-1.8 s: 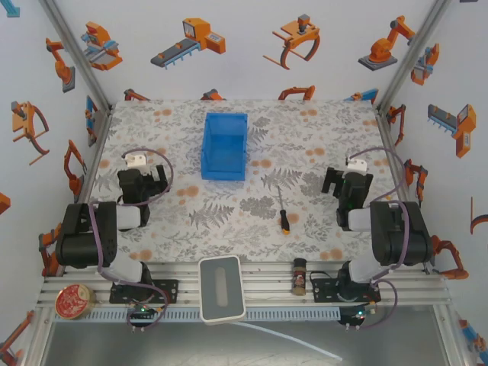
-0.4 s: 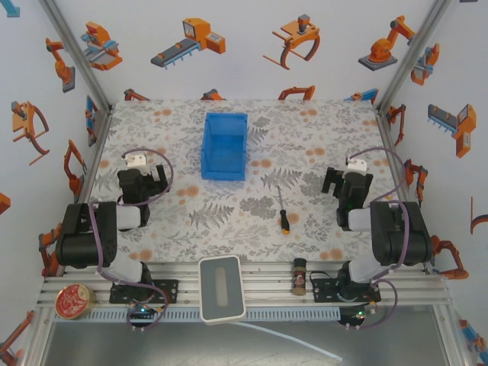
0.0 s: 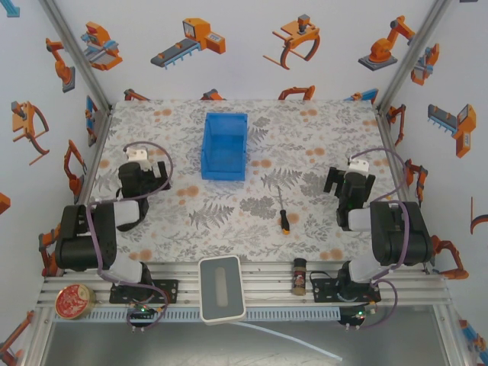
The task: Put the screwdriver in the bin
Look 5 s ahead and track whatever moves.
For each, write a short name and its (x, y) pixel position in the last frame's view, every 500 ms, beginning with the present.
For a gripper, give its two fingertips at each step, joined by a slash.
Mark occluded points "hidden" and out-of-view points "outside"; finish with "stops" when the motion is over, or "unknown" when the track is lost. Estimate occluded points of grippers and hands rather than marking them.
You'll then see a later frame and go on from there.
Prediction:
black and orange screwdriver: (283, 213) (283, 213) (283, 213) (283, 213) (283, 213) (283, 213) (283, 213) (283, 213) (284, 209) (277, 190) (263, 162)
left gripper: (161, 162)/(124, 168) (156, 150)/(117, 153) (153, 145)/(114, 145) (157, 149)/(118, 145) (161, 151)/(123, 147) (168, 158)/(130, 150) (173, 165)/(138, 154) (174, 166)/(140, 154) stops
right gripper: (326, 191)/(365, 199) (329, 184)/(369, 192) (328, 181)/(366, 193) (312, 197)/(345, 209) (287, 221)/(316, 222) (277, 225)/(302, 223) (277, 227)/(300, 226) (279, 227)/(292, 225) (283, 223)/(293, 222) (276, 206)/(287, 204) (263, 179)/(274, 176)

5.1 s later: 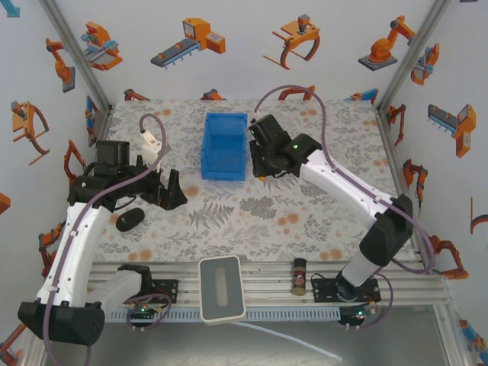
black and orange screwdriver: (256, 157) (230, 148) (222, 151) (223, 153) (222, 155) stops
left gripper: (175, 169)/(140, 156) (174, 170)/(139, 156) (174, 171)/(139, 156) (174, 171)/(140, 156) (174, 171)/(140, 156) (174, 170)/(140, 155) (174, 171)/(140, 155) (174, 171)/(140, 156) (174, 171)/(140, 156) (173, 165)/(136, 152) (170, 156)/(130, 150)
right gripper: (256, 175)/(267, 172) (231, 162)/(241, 159) (223, 162)/(233, 159) (223, 164)/(233, 160) (223, 166)/(232, 162) (223, 165)/(232, 162) (220, 167)/(234, 162) (218, 168)/(236, 162) (216, 163)/(237, 157) (221, 154)/(246, 148) (262, 173)/(298, 170)

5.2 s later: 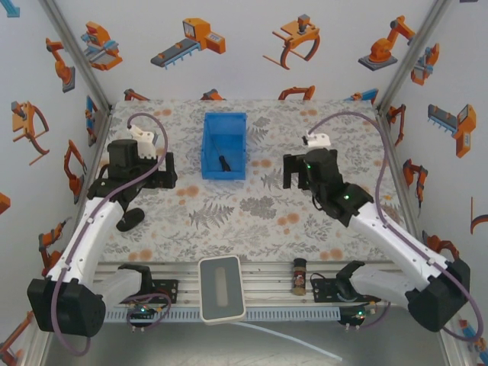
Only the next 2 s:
left gripper: (169, 153)/(128, 150) (163, 163)/(124, 166) (156, 170)/(118, 177) (158, 168)/(121, 175) (159, 166)/(122, 172)
right gripper: (287, 188)/(328, 188) (320, 196)/(363, 203) (329, 197)/(368, 208) (326, 194)/(365, 202) (325, 190)/(364, 197)

